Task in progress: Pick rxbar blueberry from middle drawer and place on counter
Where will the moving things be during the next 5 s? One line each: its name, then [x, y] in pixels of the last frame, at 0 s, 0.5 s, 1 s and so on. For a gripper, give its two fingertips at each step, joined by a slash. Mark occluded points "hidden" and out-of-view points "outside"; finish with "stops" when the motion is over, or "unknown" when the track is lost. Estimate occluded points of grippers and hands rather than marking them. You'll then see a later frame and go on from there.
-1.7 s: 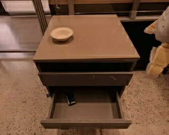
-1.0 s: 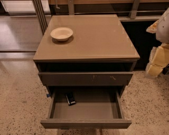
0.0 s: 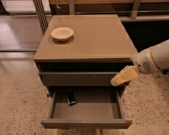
robot gripper with yellow fingers: [112, 83]/[131, 58] [111, 83]/[133, 59] [107, 87]/[129, 66] [102, 91]/[125, 71] [100, 88]/[125, 70] [98, 92]/[124, 79] [92, 95]/[118, 83] [87, 98]/[111, 86] [86, 101]/[111, 88] [85, 105]/[110, 91] [81, 108]/[103, 93]

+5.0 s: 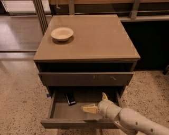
robot gripper with yellow fingers: [81, 108]/[103, 93] [80, 110]/[103, 95] [79, 108]/[102, 95] [77, 104]/[98, 93] [73, 101]/[93, 90] [73, 101]/[93, 90] [72, 101]/[93, 90] [68, 100]/[88, 89] [64, 99]/[83, 88] [60, 100]/[79, 88] [60, 100]/[79, 89]

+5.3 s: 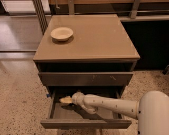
robot gripper with yellow fingers: [60, 100]/[79, 90] [59, 100]/[79, 90] [59, 102]/[79, 91] [60, 105]/[80, 93] [61, 106]/[81, 94] [62, 106]/[81, 94] [60, 105]/[79, 92] [61, 103]/[78, 93] [63, 101]/[74, 94] [64, 100]/[71, 95] [65, 99]/[72, 95]

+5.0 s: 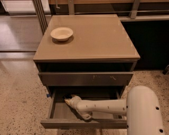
dark blue rxbar blueberry: [70, 99] [80, 94] [93, 88] hidden [93, 88] [91, 92] [90, 96] [89, 98] [87, 97] [87, 95] [87, 90]
robot gripper with yellow fingers: [65, 99]/[72, 95] [75, 93]/[82, 90] [88, 86]/[95, 84] [90, 85]/[96, 82] [88, 86]/[94, 84] [86, 90]/[92, 87] [85, 94]/[90, 91] [84, 96]/[89, 92] [82, 95]/[88, 91] [82, 93]/[87, 89] [82, 89]/[88, 84]

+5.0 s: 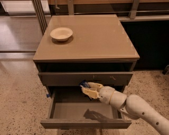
dark blue rxbar blueberry: [87, 90] [88, 83] [88, 81] [88, 72] [89, 61] [88, 50] [84, 42] [83, 41] [82, 38] [90, 36] [91, 38]
robot gripper with yellow fingers: [82, 89]/[88, 84] [82, 82]/[88, 77] [82, 81]/[88, 75] [81, 72]/[88, 64] [82, 61]/[89, 53] [82, 50]/[89, 43] [79, 41]/[86, 35] [77, 40]/[84, 34] [76, 37]/[85, 32] [84, 35]/[92, 30] [85, 36]/[93, 32]

